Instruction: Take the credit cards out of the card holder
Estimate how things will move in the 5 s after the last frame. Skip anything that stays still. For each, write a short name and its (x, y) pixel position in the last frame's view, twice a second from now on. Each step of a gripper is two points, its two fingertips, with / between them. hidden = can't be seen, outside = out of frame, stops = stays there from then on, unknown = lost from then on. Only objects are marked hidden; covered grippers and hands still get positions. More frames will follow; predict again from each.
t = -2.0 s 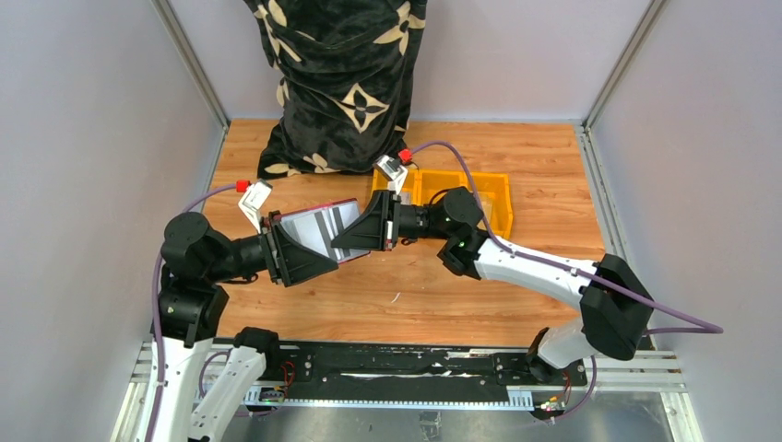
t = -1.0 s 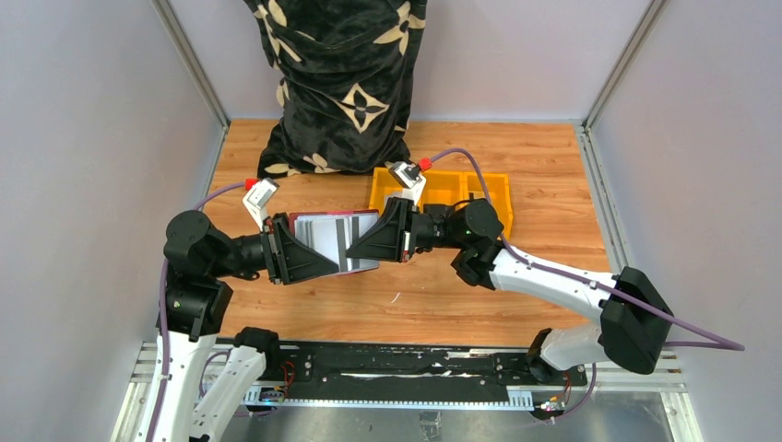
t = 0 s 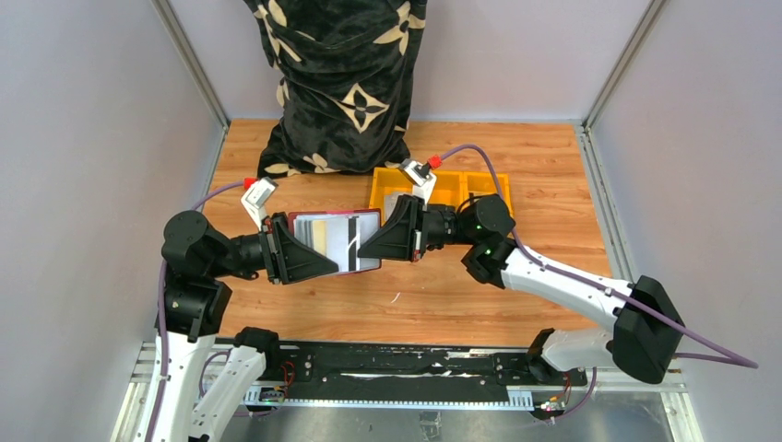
red card holder: (335, 242) (334, 242) (333, 242) (332, 242) (332, 242) (332, 242) (331, 241) (329, 240) (325, 231) (317, 212) (312, 202)
white card with black stripe: (343, 242) (351, 239) (361, 234) (423, 184) (422, 184) (407, 193) (396, 201) (395, 205) stops
white card with black stripe: (363, 239) (363, 239) hidden (362, 239) (362, 240) (362, 241) (361, 240) (360, 237) (356, 227) (347, 205) (341, 194)
robot's left gripper: (338, 262)/(338, 264) (337, 259)/(337, 262) (337, 260)/(337, 263) (335, 262)/(335, 265) (334, 263)/(335, 267) (334, 263)/(334, 267) (333, 264)/(333, 268) (331, 263)/(332, 268) (330, 247)/(331, 251) (325, 224)/(327, 226) (322, 222)/(323, 225)
robot's right gripper: (358, 251)/(358, 251) (355, 254)/(352, 250) (359, 248)/(359, 248) (431, 189)/(431, 189) (439, 192)/(439, 192) (392, 197)/(392, 197) (390, 194)/(399, 195) (389, 173)/(408, 171) (401, 206)/(412, 196) (372, 231)/(379, 223) (359, 230)/(363, 223)

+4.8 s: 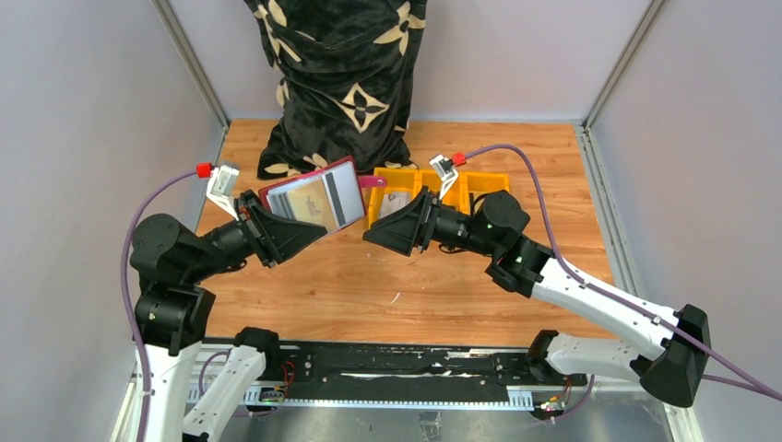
red card holder: (313, 201) (310, 202) (308, 203) (322, 232) (337, 262) (330, 270) (323, 276) (323, 278) (324, 280) (326, 285) (328, 289)
white card with black stripe: (342, 194) (340, 195) (337, 195) (339, 221) (341, 247) (333, 254) (325, 260) (325, 263) (325, 266) (328, 270) (331, 276)
robot's left gripper: (323, 222)/(325, 225) (321, 226)/(322, 229) (320, 229)/(321, 232) (300, 231)/(319, 265) (310, 231)/(326, 269) (321, 248)/(329, 275) (320, 254)/(330, 289) (311, 252)/(327, 288) (316, 257)/(329, 291) (320, 263)/(329, 297) (325, 264)/(328, 279)
robot's right gripper: (364, 233)/(370, 225) (346, 231)/(346, 224) (336, 206)/(336, 206) (343, 213)/(343, 212) (348, 254)/(348, 254) (333, 258)/(333, 257) (331, 267)/(331, 266) (330, 268)/(330, 268) (331, 272)/(331, 271) (331, 276)/(331, 275) (339, 282)/(339, 282)

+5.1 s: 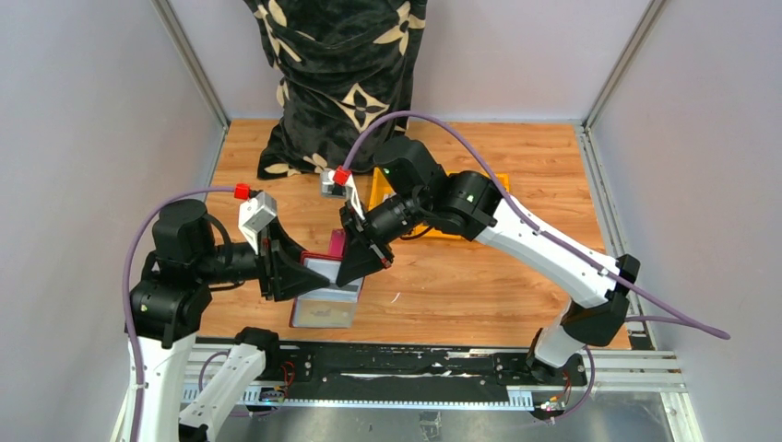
red card holder: (329, 291) (327, 282) (324, 272) (328, 272) (341, 283) (337, 270) (340, 265) (345, 260) (346, 267) (341, 264) (335, 251)
white card with black stripe: (332, 277) (328, 267) (323, 256) (321, 257) (330, 271) (329, 260) (329, 254) (330, 248) (329, 257) (329, 258) (327, 248)
robot's left gripper: (327, 264)/(330, 278) (326, 267)/(326, 267) (323, 250)/(328, 268) (328, 251)/(332, 268) (333, 273)/(334, 277) (331, 268)/(331, 269) (328, 248)/(329, 249) (328, 246)/(329, 253) (330, 250)/(330, 251) (328, 248)/(329, 250) (327, 235)/(327, 236)
robot's right gripper: (336, 282)/(336, 282) (338, 284)/(336, 271) (333, 261)/(333, 261) (332, 265)/(332, 265) (337, 274)/(337, 273) (336, 283)/(332, 266) (349, 286)/(339, 266) (343, 267)/(342, 264) (349, 277)/(349, 274) (376, 239)/(376, 228) (360, 249)/(361, 241)

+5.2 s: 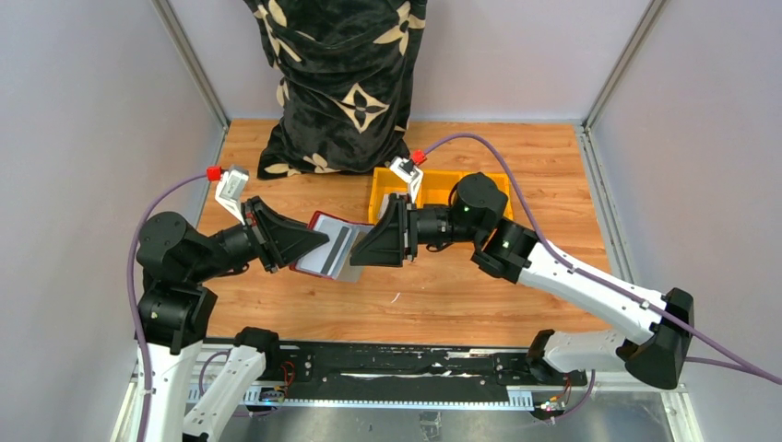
robot's right gripper: (350, 258)/(351, 251) (341, 254)/(340, 247) (333, 247)/(332, 246) (329, 239)/(329, 239) (337, 245)/(337, 245) (336, 240)/(335, 240) (335, 241)/(335, 241) (343, 244)/(343, 244) (348, 243)/(347, 242) (335, 239)/(333, 237) (329, 239)/(329, 239)

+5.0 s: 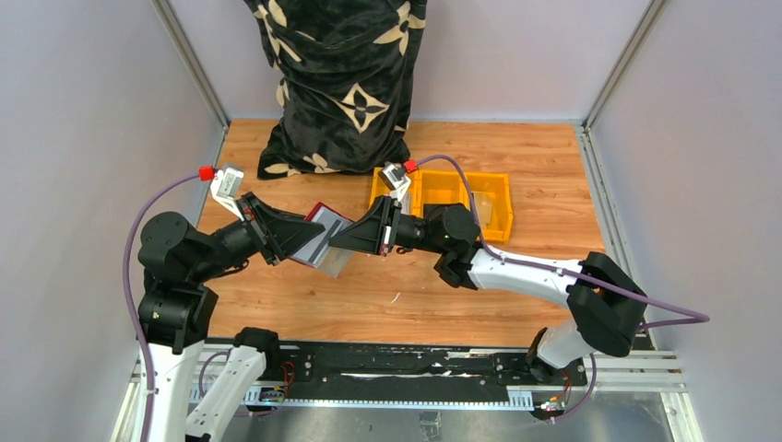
white card with black stripe: (320, 236) (322, 238) (323, 240) (325, 242) (330, 246) (335, 249) (330, 244) (338, 250) (363, 249) (422, 206) (430, 198)
robot's right gripper: (329, 239)/(329, 239) (343, 246)/(343, 246) (349, 247)/(348, 246) (338, 252)/(335, 250) (344, 257)/(344, 257) (348, 259)/(346, 258) (342, 255)/(337, 252) (340, 254)/(340, 254) (372, 254)/(372, 254) (433, 202)/(433, 202) (411, 201)/(411, 201)

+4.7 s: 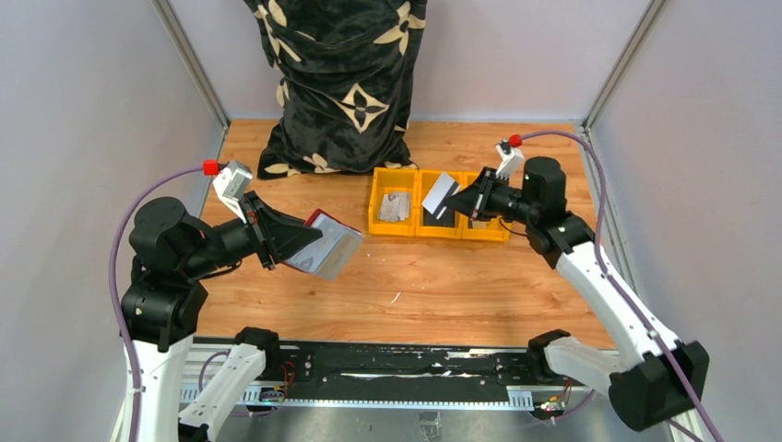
red card holder: (323, 244) (324, 249) (326, 253) (327, 256) (328, 259) (330, 264) (322, 263) (310, 261) (298, 259) stops
white card with black stripe: (440, 195) (422, 200) (404, 205) (395, 208) stops
robot's left gripper: (321, 228)/(321, 229) (323, 235)/(324, 236) (324, 238)/(325, 239) (324, 241)/(325, 242) (326, 243)/(326, 244) (325, 241)/(326, 243) (319, 250)/(320, 251) (310, 267)/(310, 268) (312, 228)/(323, 263) (264, 218)/(294, 232) (261, 219)/(293, 220)
robot's right gripper: (445, 201)/(445, 201) (397, 197)/(397, 197) (394, 198)/(401, 198) (380, 191)/(398, 183) (366, 256)/(360, 229) (353, 272)/(352, 265) (330, 263)/(335, 261) (370, 243)/(388, 243) (427, 225)/(453, 225) (523, 213)/(561, 226) (564, 229)/(595, 251)

